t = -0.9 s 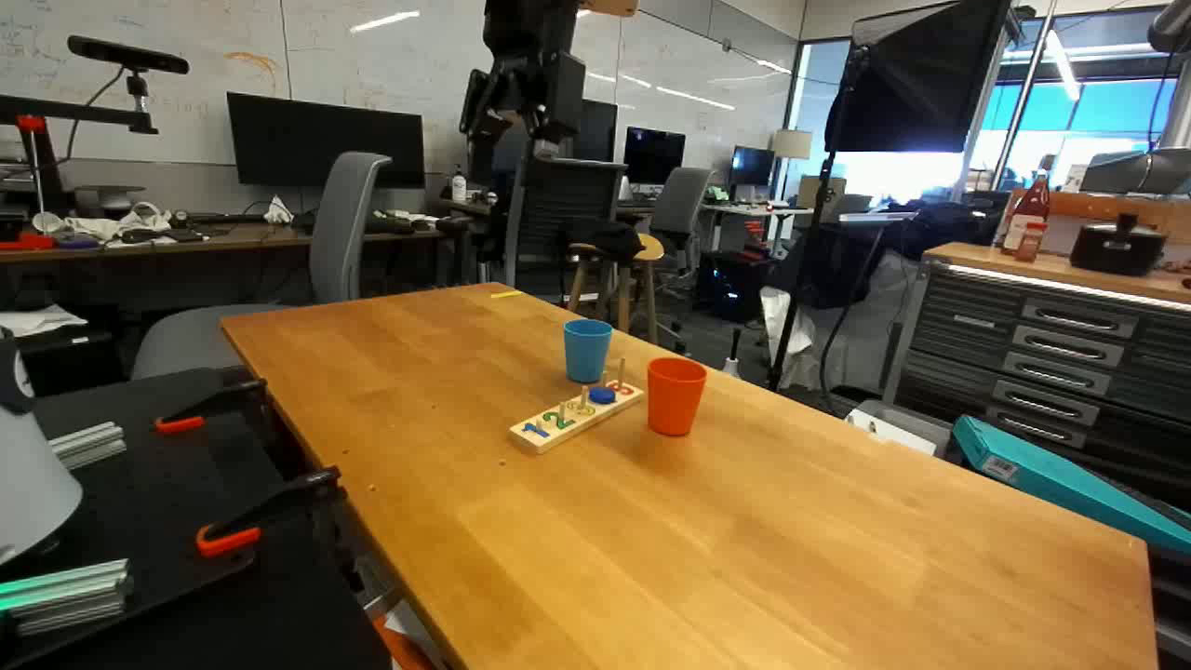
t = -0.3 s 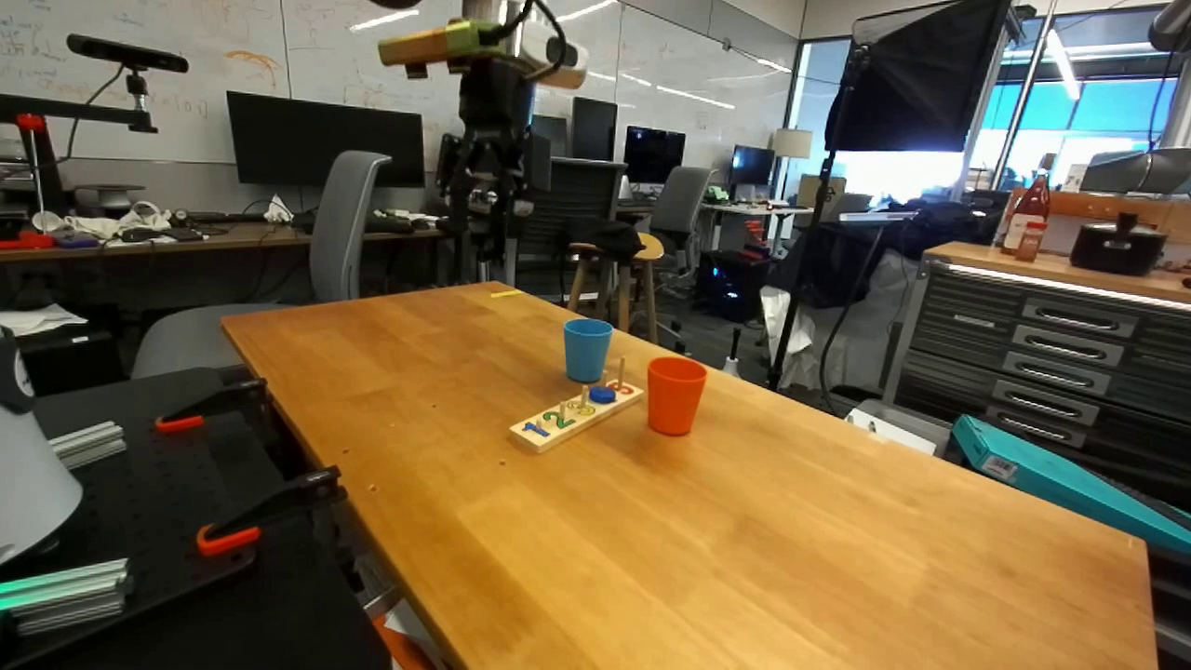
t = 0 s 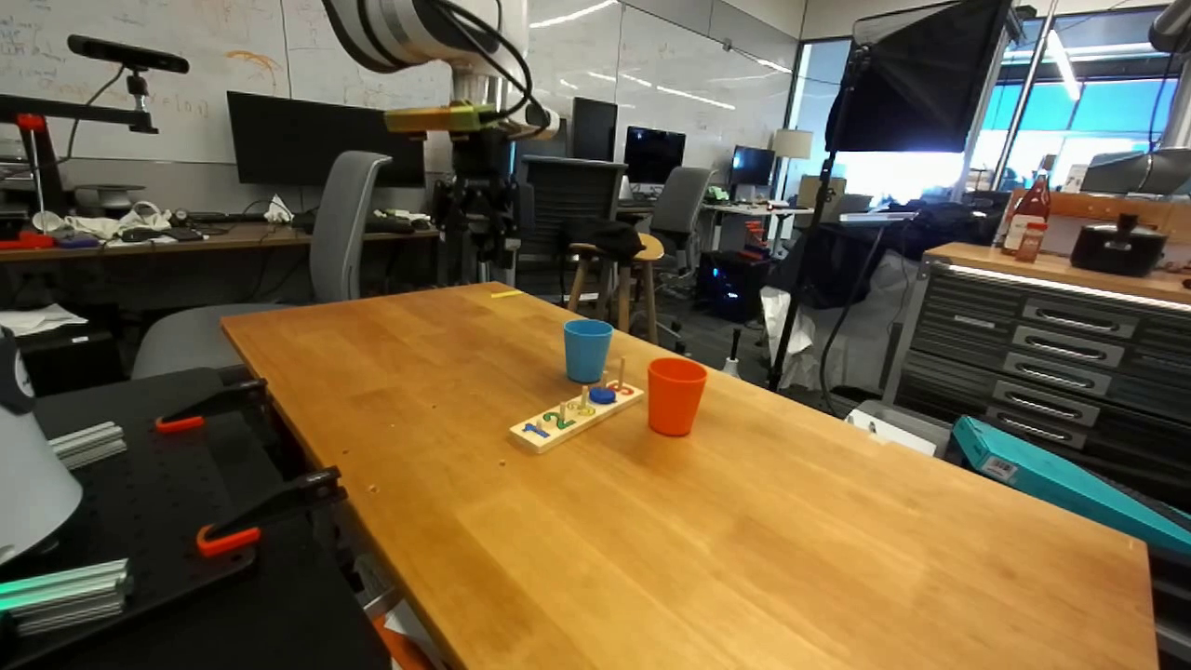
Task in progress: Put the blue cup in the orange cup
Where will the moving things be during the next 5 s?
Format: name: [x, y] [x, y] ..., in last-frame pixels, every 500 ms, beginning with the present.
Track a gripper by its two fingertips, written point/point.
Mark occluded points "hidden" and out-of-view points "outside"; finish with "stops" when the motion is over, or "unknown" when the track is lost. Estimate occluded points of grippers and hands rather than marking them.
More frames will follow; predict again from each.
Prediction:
blue cup: [586, 350] [586, 350] [586, 350] [586, 352] [586, 354] [590, 351] [609, 330] [647, 307] [687, 303] [678, 322] [668, 327]
gripper: [505, 268]/[455, 262] [559, 292]/[514, 288] [607, 311]/[563, 308] [600, 338]/[557, 333] [583, 349]/[559, 346] [573, 358]/[570, 357] [581, 349]/[578, 349] [635, 298]/[632, 298] [674, 309]/[671, 310] [663, 330]/[660, 330] [650, 333]/[647, 333]

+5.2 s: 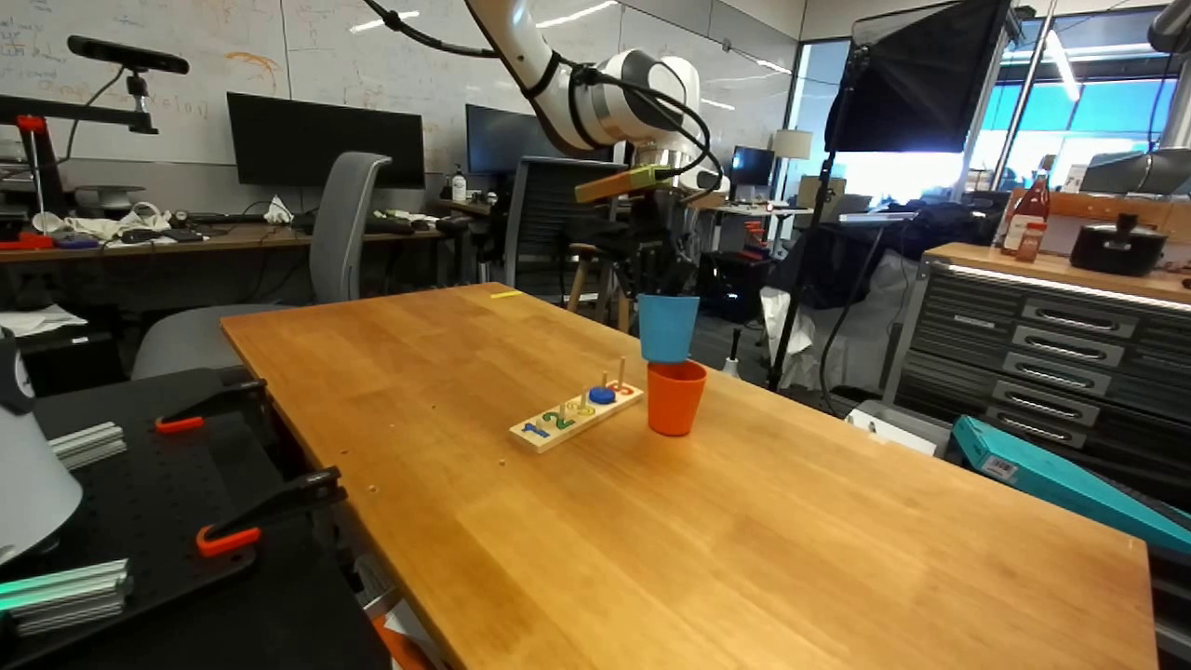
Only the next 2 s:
blue cup: [666, 328] [658, 331] [672, 315] [676, 337] [677, 371]
gripper: [650, 333]/[647, 333] [642, 337]/[639, 337] [656, 320]/[653, 320] [664, 326]/[661, 326] [676, 330]/[648, 329]

